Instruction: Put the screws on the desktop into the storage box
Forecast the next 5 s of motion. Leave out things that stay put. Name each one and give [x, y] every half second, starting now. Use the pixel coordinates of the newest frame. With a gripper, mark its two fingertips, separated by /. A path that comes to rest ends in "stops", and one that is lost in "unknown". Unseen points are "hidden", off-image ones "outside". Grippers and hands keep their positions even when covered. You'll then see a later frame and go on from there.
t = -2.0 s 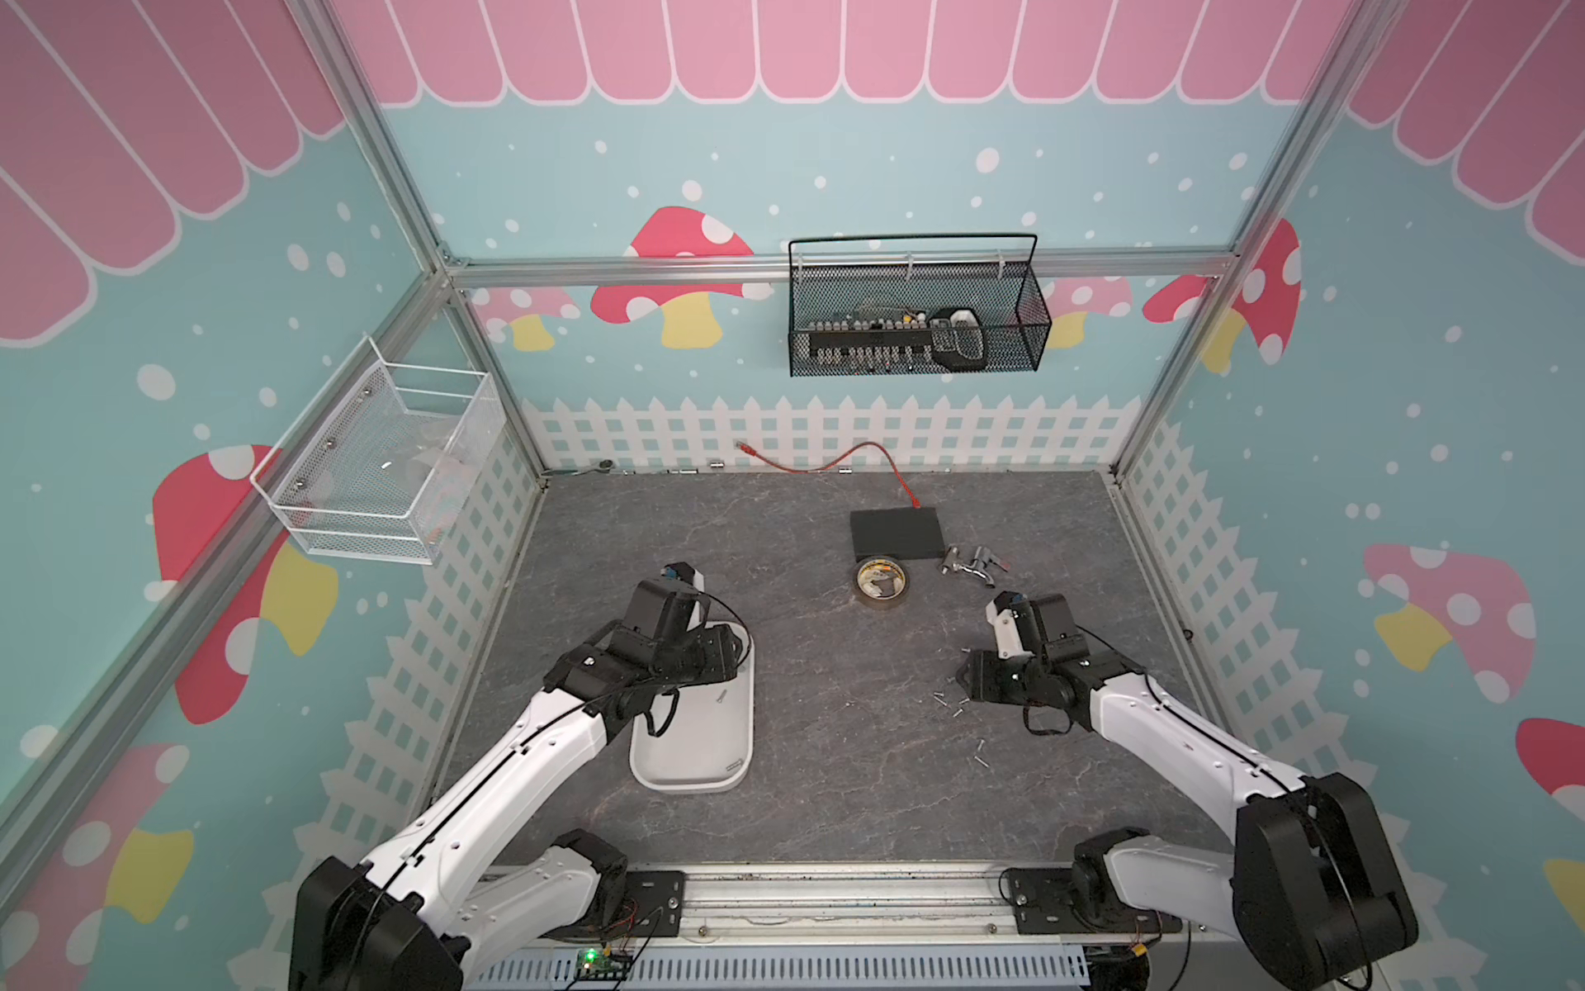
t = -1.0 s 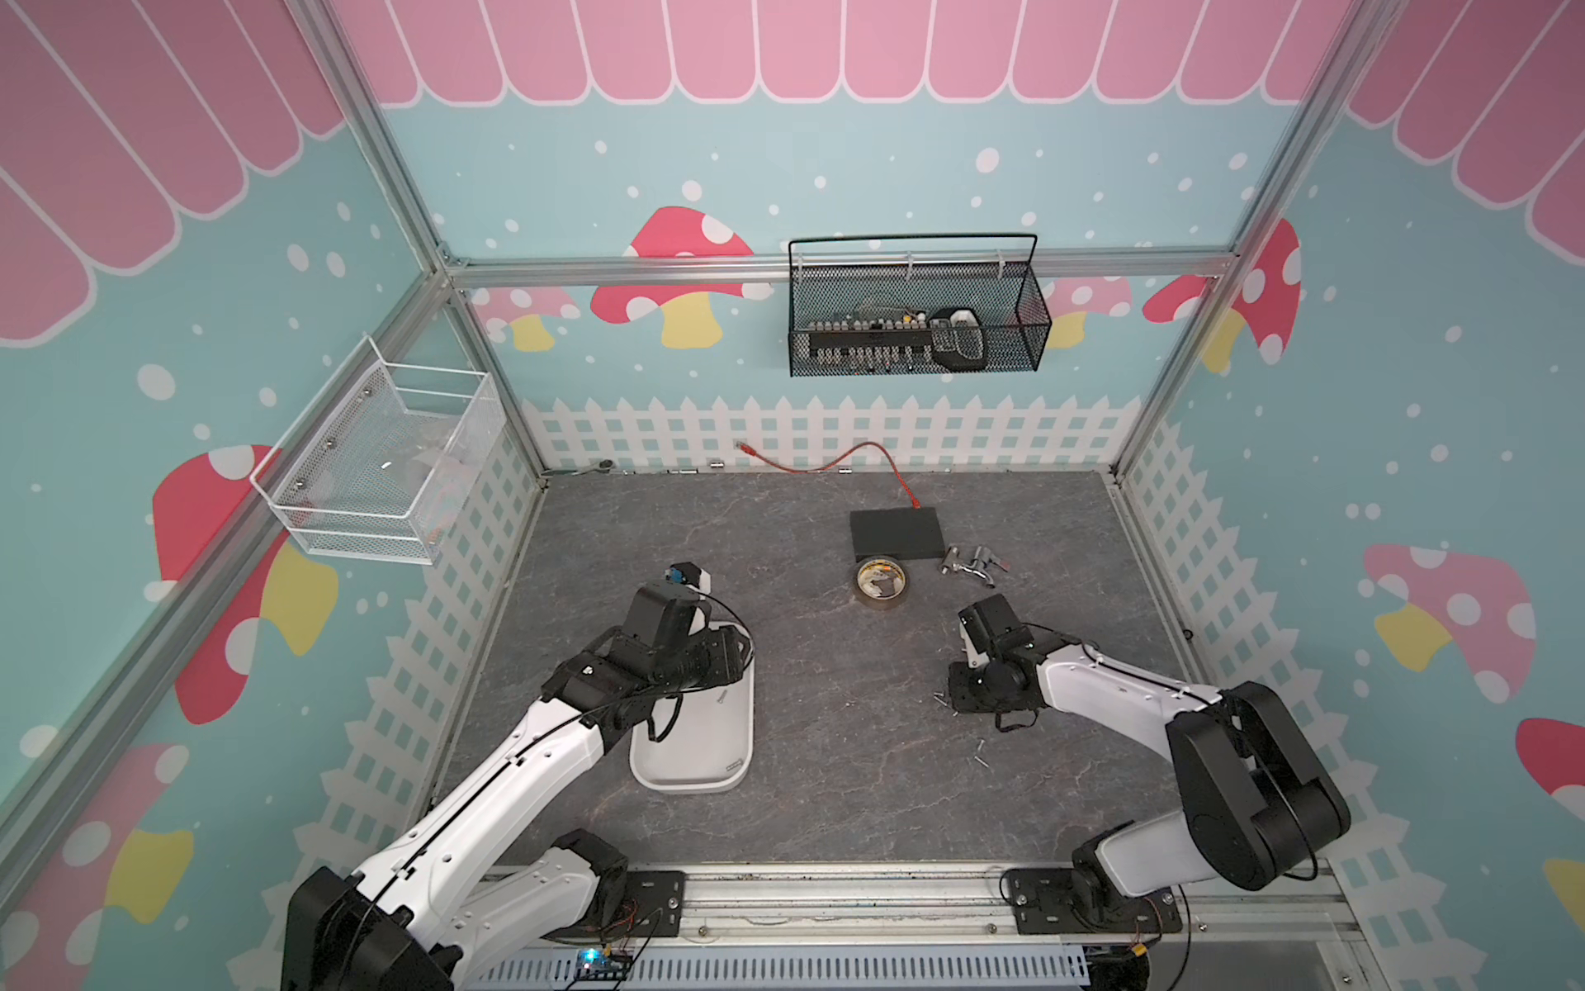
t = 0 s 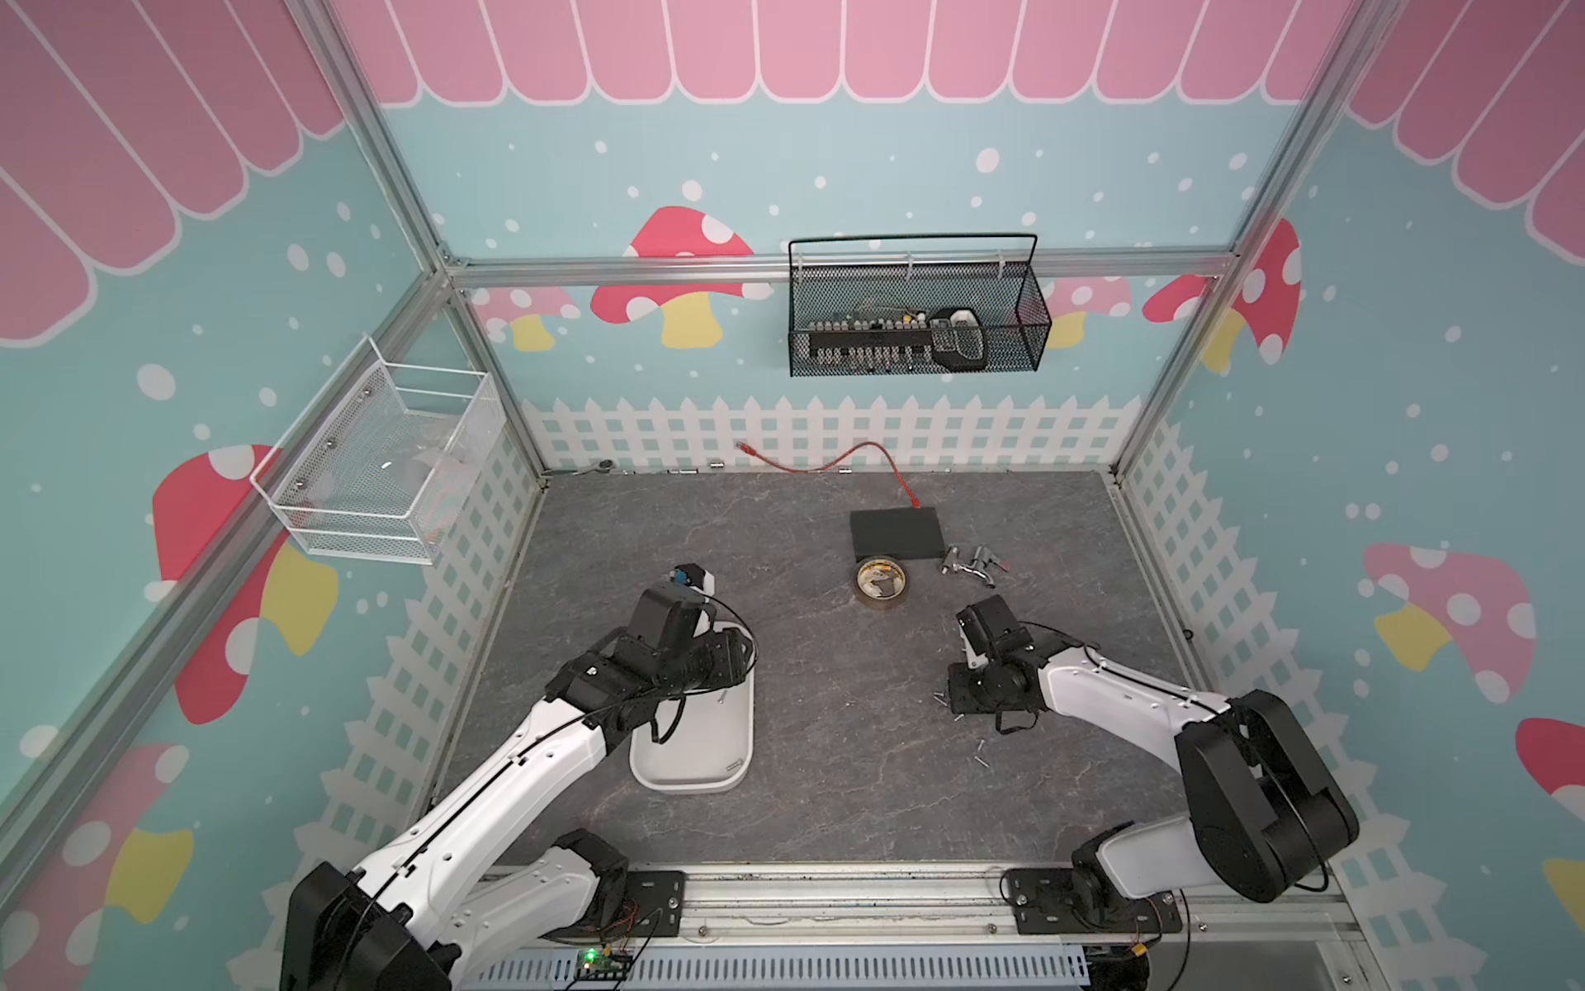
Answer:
left gripper: [748, 666]/[745, 652] [748, 666]/[745, 652] [749, 668]/[747, 653] [750, 669]/[748, 654] [750, 669]/[748, 654] [750, 669]/[748, 654] [745, 668]/[742, 653] [729, 663]/[726, 648] [737, 661]/[735, 647] [872, 736]/[879, 721] [976, 780]/[988, 768]
right gripper: [948, 696]/[954, 709] [954, 696]/[958, 709] [948, 701]/[952, 713] [942, 704]/[947, 714] [940, 704]/[943, 711] [925, 696]/[927, 701] [857, 682]/[860, 687] [748, 683]/[752, 693] [792, 645]/[797, 659] [968, 639]/[971, 654] [1010, 654]/[1013, 669]

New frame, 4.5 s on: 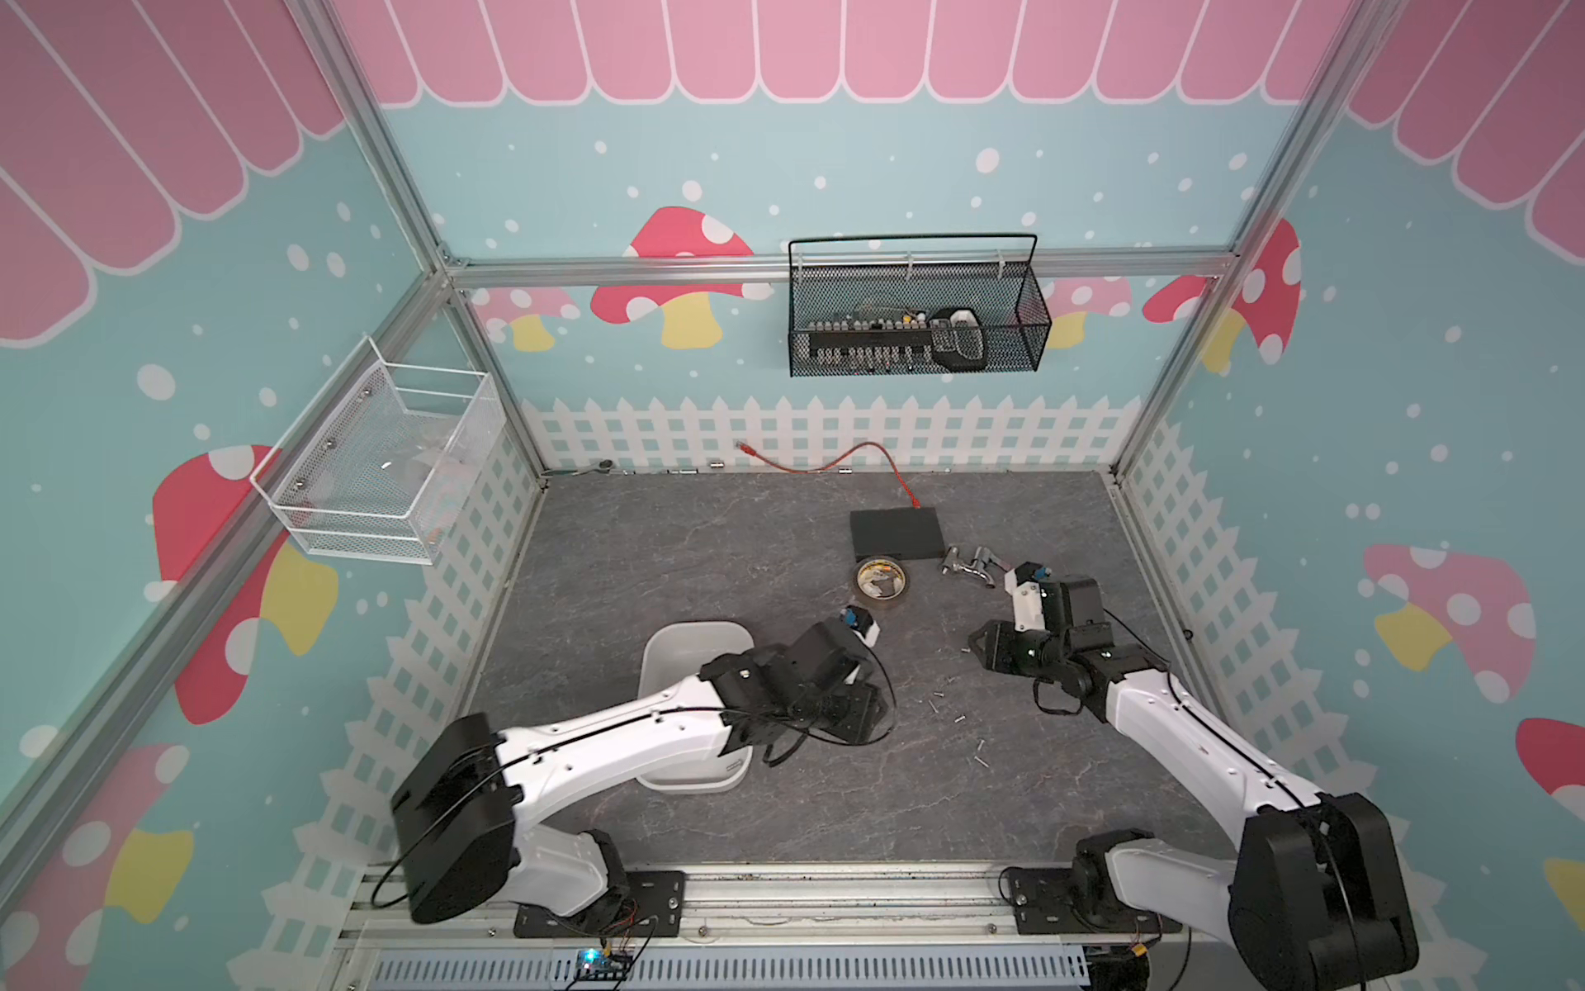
left gripper: [872, 736]/[879, 721] [976, 780]/[988, 768] [1000, 785]/[1013, 773] [999, 780]/[1010, 769] [998, 775]/[1008, 765] [996, 774]/[1006, 764] [988, 773]/[998, 763] [953, 792]/[965, 782] [946, 793]/[956, 785] stops
right gripper: [968, 639]/[971, 654] [1010, 654]/[1013, 669] [1010, 654]/[1013, 669] [1012, 654]/[1014, 669] [1013, 654]/[1015, 669] [1013, 654]/[1015, 669] [1010, 654]/[1013, 669] stops

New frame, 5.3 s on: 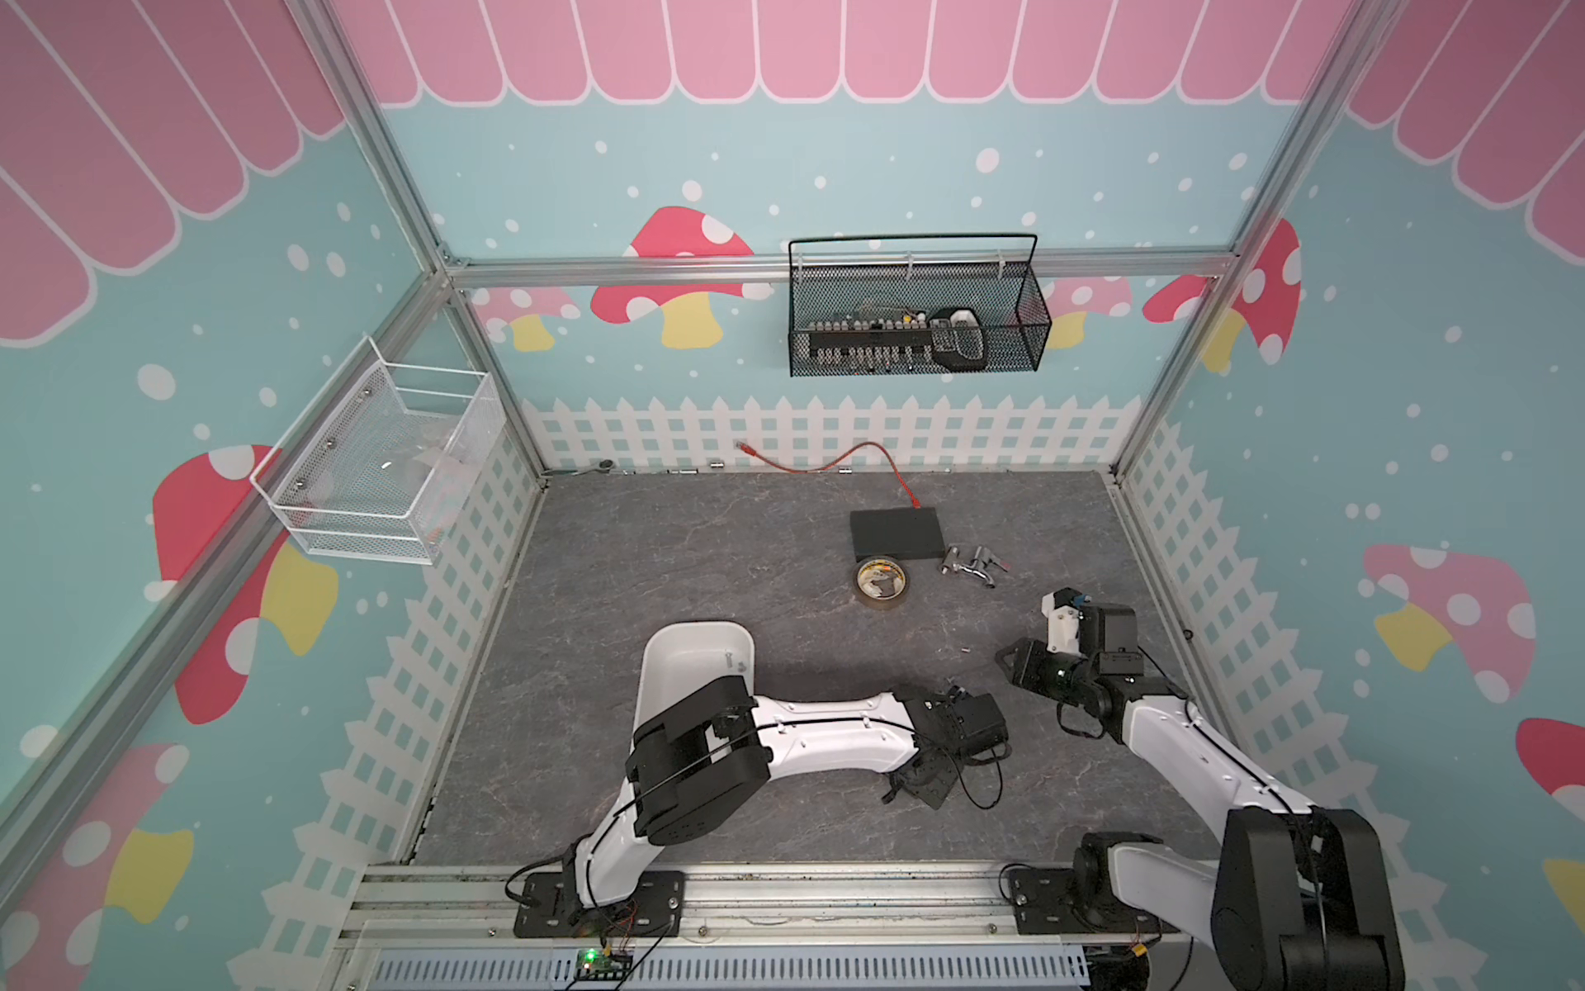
left gripper: [934, 803]/[939, 798] [906, 780]/[911, 775] [795, 704]/[800, 699] [746, 696]/[751, 685] [740, 685]/[742, 670] stops
right gripper: [998, 654]/[1000, 669] [998, 654]/[1000, 669] [996, 654]/[998, 669] [986, 656]/[988, 671] [955, 684]/[958, 699] [939, 722]/[944, 737] [938, 737]/[943, 752] [934, 739]/[939, 752] [933, 744]/[938, 753] [931, 748]/[934, 753] [887, 723]/[890, 728]

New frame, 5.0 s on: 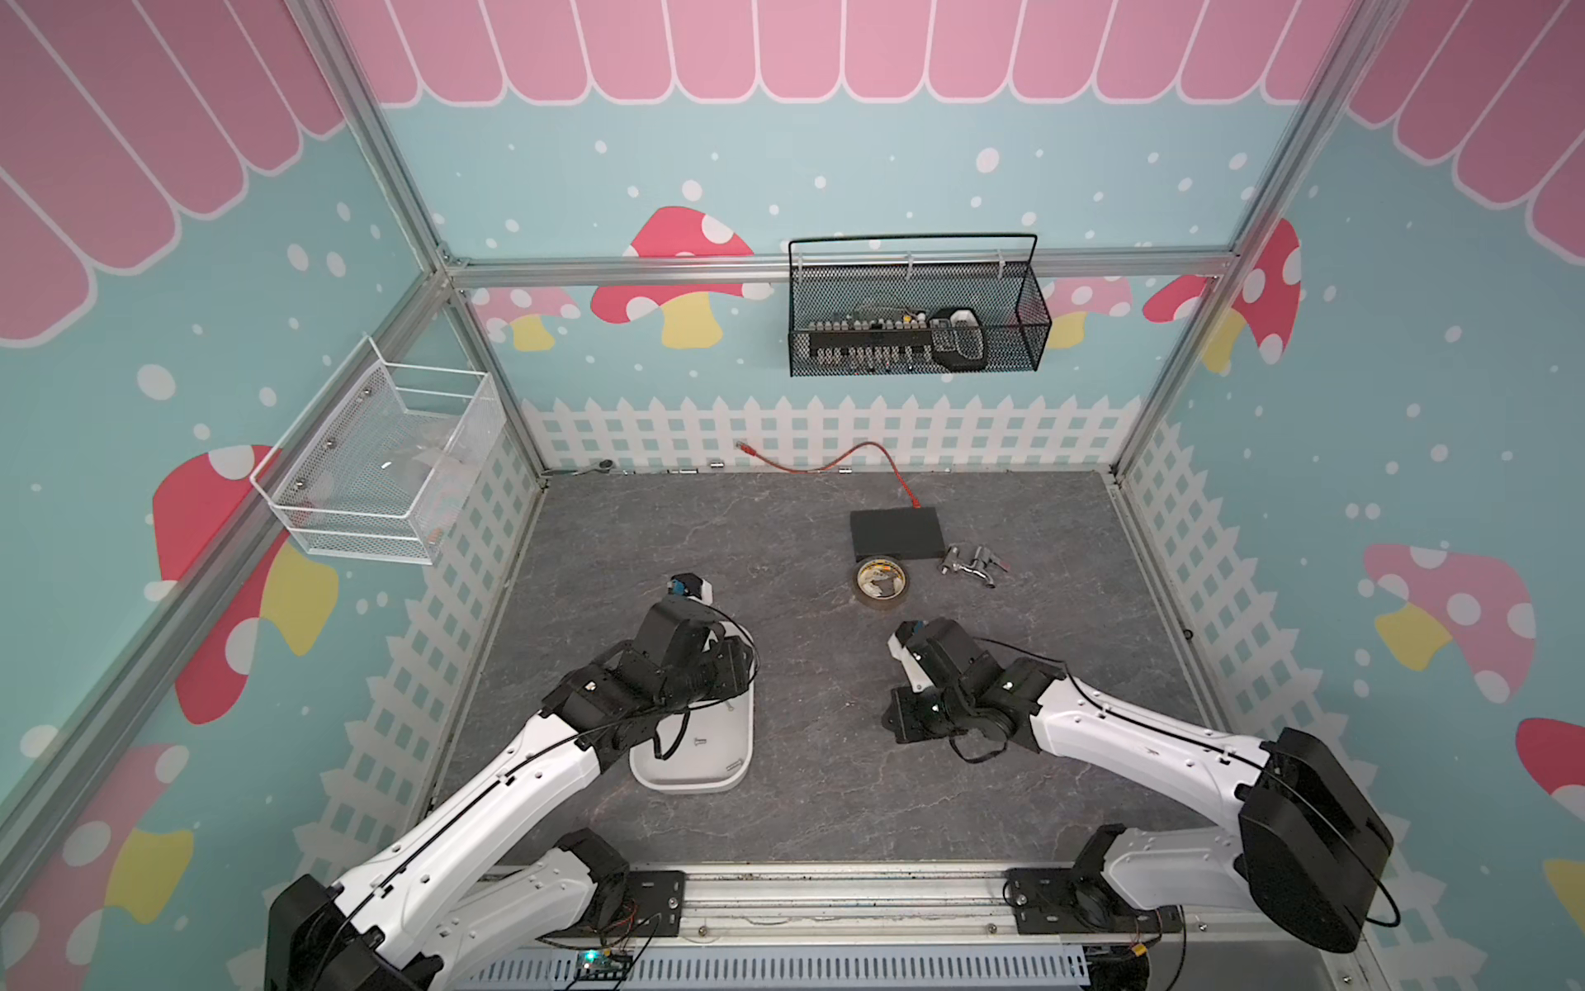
left gripper: [745, 679]/[745, 664] [731, 669]/[728, 654] [728, 671]/[726, 657] [783, 709]/[788, 694] [922, 732]/[935, 722] [955, 728]/[968, 719] [954, 728]/[965, 721] [953, 726]/[963, 718] [946, 723]/[952, 718] [898, 712]/[903, 707] [813, 699]/[818, 693]
right gripper: [884, 721]/[887, 726] [745, 691]/[748, 699] [753, 661]/[758, 674] [968, 632]/[971, 647] [1010, 657]/[1012, 671] [1008, 657]/[1010, 671] [1007, 657]/[1009, 671] [1000, 657]/[1003, 671] stops

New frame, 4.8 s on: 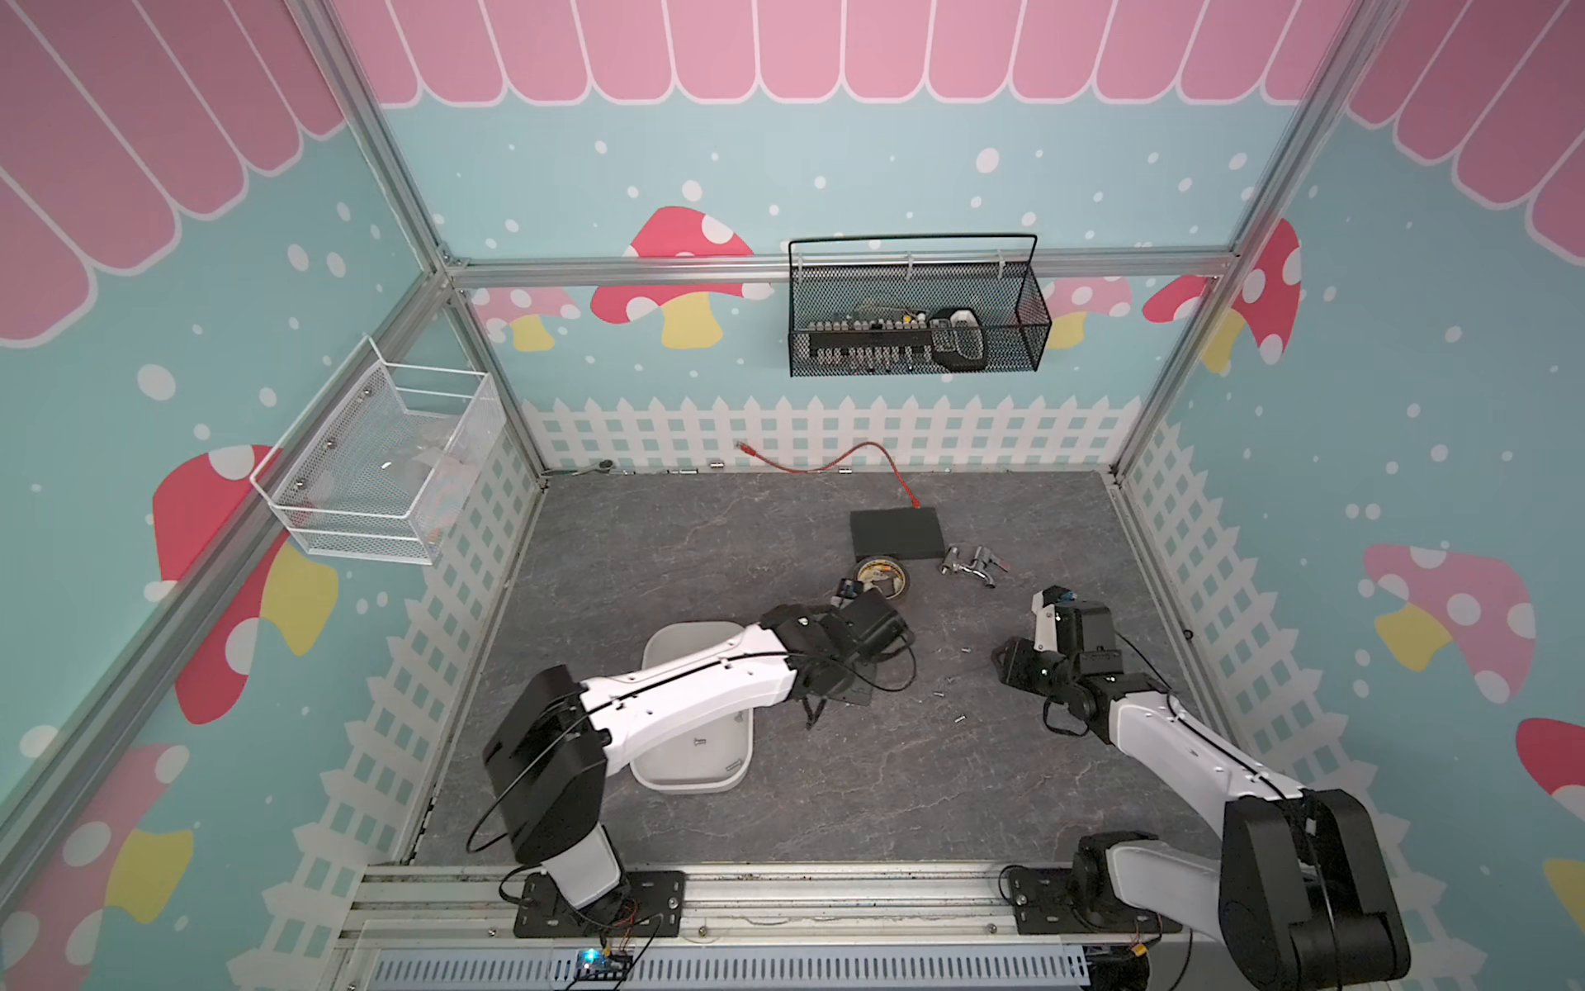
left gripper: [857, 701]/[862, 696] [763, 697]/[768, 690] [743, 690]/[746, 678] stops
right gripper: [996, 657]/[998, 671] [990, 658]/[992, 673] [965, 689]/[969, 704] [955, 726]/[960, 741] [946, 718]/[951, 733] [938, 715]/[943, 728] [939, 720]/[944, 732] [940, 723]/[945, 736] [936, 728]/[942, 742] [932, 735]/[938, 748] [928, 739]/[933, 749]

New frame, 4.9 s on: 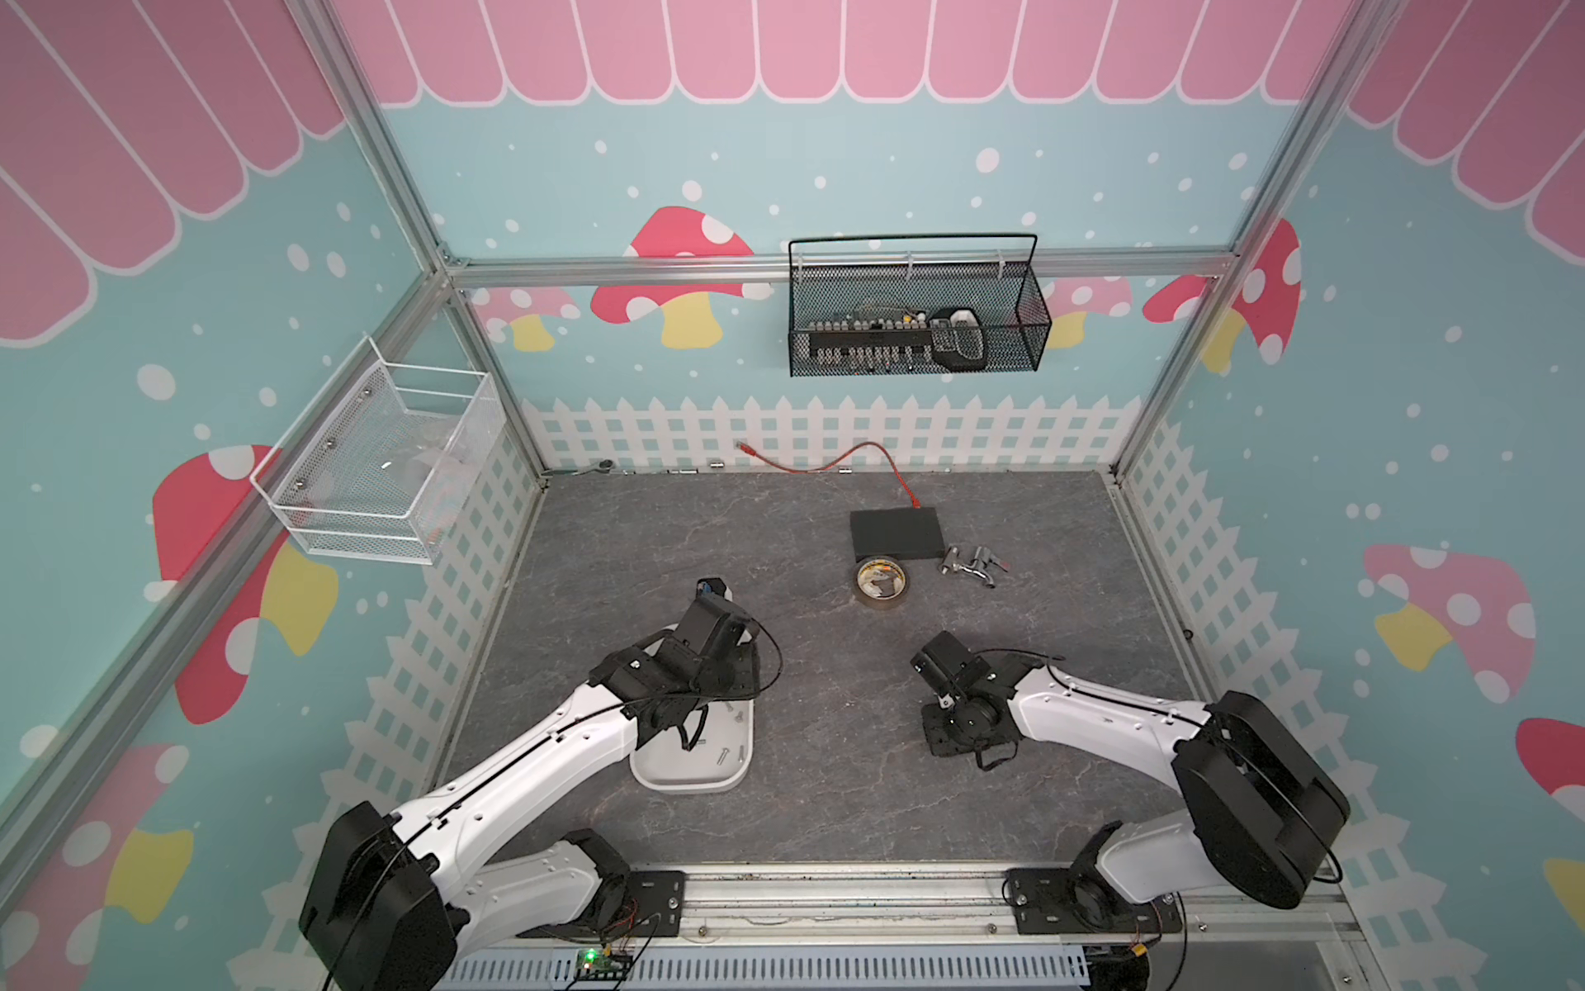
left gripper: [753, 691]/[755, 676] [753, 691]/[755, 676] [750, 688]/[752, 674] [746, 685]/[748, 670] [754, 688]/[755, 673] [819, 721]/[827, 708] [897, 738]/[910, 726] [941, 719]/[953, 709] [937, 718]/[948, 708] [936, 725]/[943, 718] [908, 722]/[913, 717]
right gripper: [929, 738]/[934, 748] [926, 746]/[929, 751] [856, 711]/[859, 716] [786, 690]/[789, 696] [756, 695]/[760, 705] [881, 663]/[885, 676] [980, 645]/[983, 660] stops

